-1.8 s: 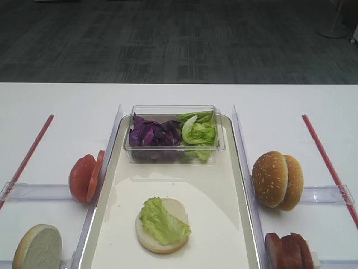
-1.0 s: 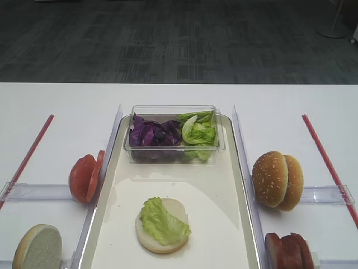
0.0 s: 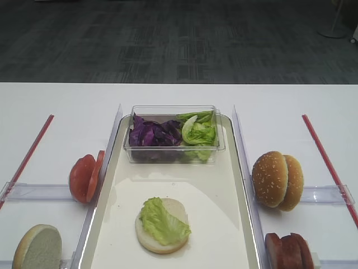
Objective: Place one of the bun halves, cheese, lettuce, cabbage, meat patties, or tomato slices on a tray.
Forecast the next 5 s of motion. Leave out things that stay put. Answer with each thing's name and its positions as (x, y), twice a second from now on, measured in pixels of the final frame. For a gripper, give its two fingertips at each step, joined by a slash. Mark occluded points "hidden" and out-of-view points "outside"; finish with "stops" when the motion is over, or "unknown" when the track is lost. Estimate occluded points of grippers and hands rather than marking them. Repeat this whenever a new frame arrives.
robot's left gripper: outside outside outside outside/(0, 142) (22, 135)/(51, 138) (63, 152)/(90, 156) (85, 150)/(110, 153) (89, 161)/(112, 164) (91, 172)/(111, 175) (95, 172)/(108, 174) (91, 174)/(104, 176)

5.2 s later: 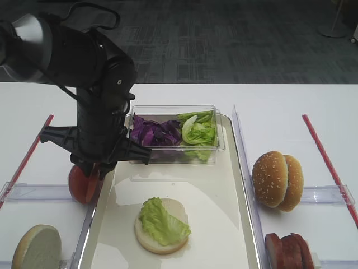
red tomato slice: (95, 177) (93, 177) (92, 177) (91, 170) (93, 162) (105, 148) (122, 147) (137, 161) (144, 180) (147, 174) (147, 173)
robot's left gripper: (92, 174)/(102, 176) (95, 175)/(100, 176) (95, 175)/(98, 176) (90, 178)/(93, 179) (89, 157)/(93, 158) (103, 144)/(106, 144) (118, 145)/(121, 144) (132, 156)/(134, 154) (135, 181)/(137, 179) (138, 173)/(139, 171) (138, 172)/(140, 170)

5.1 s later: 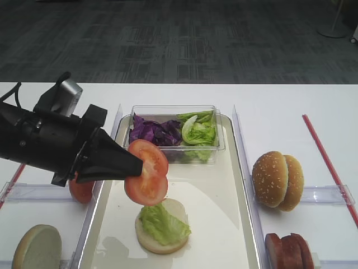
red tomato slice: (147, 173) (157, 182) (163, 194) (165, 209) (165, 216) (165, 220) stops
robot's left gripper: (138, 172)/(140, 170) (154, 185)/(156, 184) (155, 197)/(158, 196) (159, 210)/(161, 208) (160, 216)/(162, 215) (155, 220)/(166, 213) (155, 221)/(172, 209) (145, 222)/(165, 213) (136, 213)/(157, 206) (112, 190)/(134, 188) (81, 167)/(104, 171)

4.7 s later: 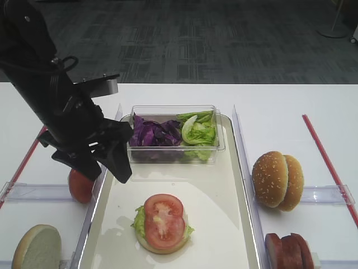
robot's left gripper: (102, 179)/(125, 180) (68, 161)/(91, 167) (47, 153)/(71, 157) (13, 147)/(40, 149) outside/(5, 174) outside outside outside outside outside outside

